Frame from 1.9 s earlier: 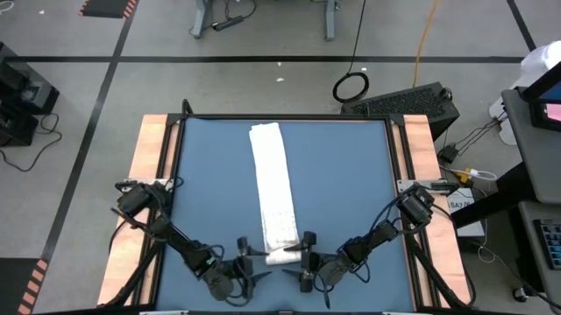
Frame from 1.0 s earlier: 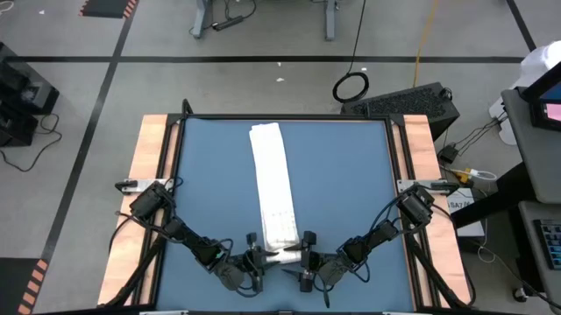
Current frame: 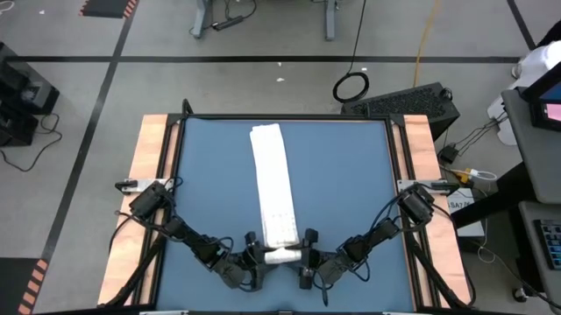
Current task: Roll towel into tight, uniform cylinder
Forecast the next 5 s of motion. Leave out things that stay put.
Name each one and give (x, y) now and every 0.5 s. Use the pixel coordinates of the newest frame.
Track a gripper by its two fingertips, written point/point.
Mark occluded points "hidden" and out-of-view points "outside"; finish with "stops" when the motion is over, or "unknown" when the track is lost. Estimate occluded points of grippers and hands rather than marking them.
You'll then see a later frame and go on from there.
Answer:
robot's left gripper: (274, 253)/(276, 268) (268, 251)/(270, 269) (270, 255)/(271, 272) (269, 256)/(270, 263) (270, 258)/(270, 264) (269, 259)/(270, 265) (262, 255)/(264, 268) (262, 252)/(264, 270) (266, 253)/(266, 267) (268, 254)/(268, 258) (272, 251)/(272, 258)
robot's right gripper: (284, 263)/(286, 248) (284, 262)/(285, 252) (281, 263)/(283, 253) (280, 264)/(282, 252) (291, 274)/(291, 255) (285, 265)/(285, 253) (284, 262)/(284, 256) (280, 260)/(280, 255) (279, 258)/(280, 254) (284, 265)/(285, 249) (293, 275)/(292, 257)

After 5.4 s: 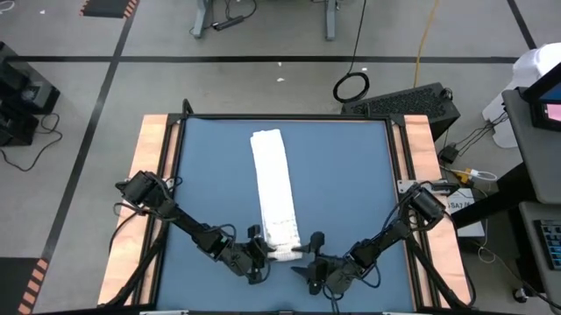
robot's right gripper: (291, 266)/(291, 249) (288, 259)/(290, 244) (288, 257)/(290, 246) (286, 255)/(288, 244) (286, 255)/(288, 245) (292, 262)/(293, 246) (293, 267)/(294, 250) (291, 259)/(294, 246) stops

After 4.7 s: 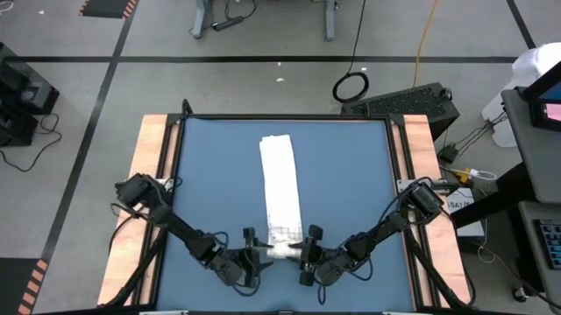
robot's right gripper: (290, 256)/(292, 246) (289, 257)/(291, 248) (290, 259)/(291, 249) (300, 263)/(302, 247) (296, 255)/(298, 242) stops

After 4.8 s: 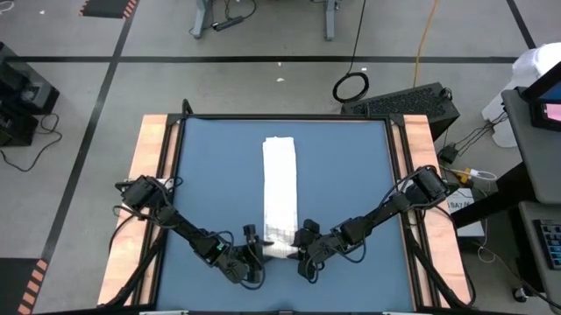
robot's right gripper: (292, 256)/(293, 250) (295, 258)/(295, 245) (297, 267)/(298, 250) (292, 257)/(294, 241) (292, 253)/(293, 242) (290, 251)/(292, 241) (286, 251)/(288, 241) (285, 250)/(288, 241) (293, 255)/(294, 238) (295, 262)/(297, 244) (291, 254)/(294, 236)

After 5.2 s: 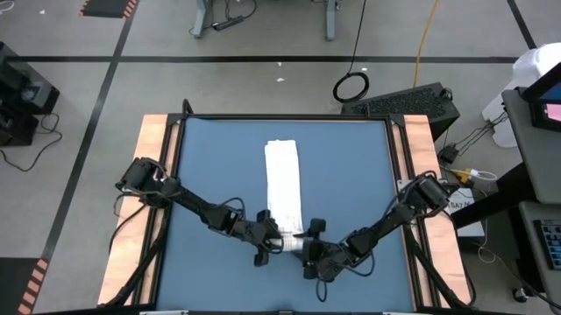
robot's left gripper: (278, 238)/(278, 247) (277, 227)/(278, 239) (271, 239)/(271, 254) (274, 232)/(273, 247) (276, 235)/(275, 244) (276, 237)/(276, 244) (277, 235)/(277, 241) (279, 232)/(280, 240) (280, 224)/(280, 241) (280, 230)/(279, 246) (278, 228)/(278, 238)
robot's right gripper: (292, 252)/(294, 236) (292, 247)/(294, 237) (290, 247)/(293, 238) (290, 247)/(293, 238) (292, 249)/(294, 238) (301, 259)/(301, 244) (297, 249)/(298, 233) (298, 247)/(299, 233) (299, 245)/(301, 232) stops

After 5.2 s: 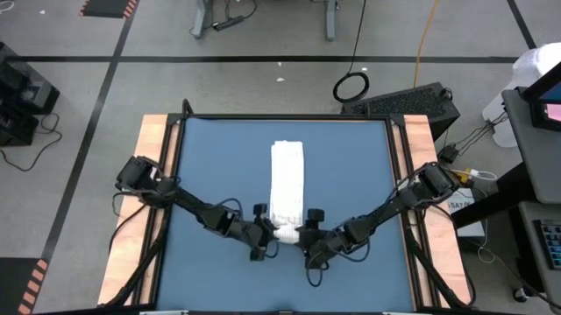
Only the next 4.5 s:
robot's left gripper: (277, 230)/(277, 237) (276, 228)/(276, 234) (276, 226)/(276, 232) (278, 213)/(279, 227) (275, 221)/(274, 237) (275, 217)/(275, 233) (277, 222)/(277, 229) (277, 221)/(277, 227) stops
robot's right gripper: (297, 241)/(298, 227) (298, 242)/(299, 226) (294, 236)/(294, 223) (293, 233)/(295, 222) (293, 232)/(294, 221) (293, 232)/(294, 222) (296, 232)/(295, 217) (296, 237)/(296, 222) (294, 229)/(295, 214) (296, 228)/(297, 216)

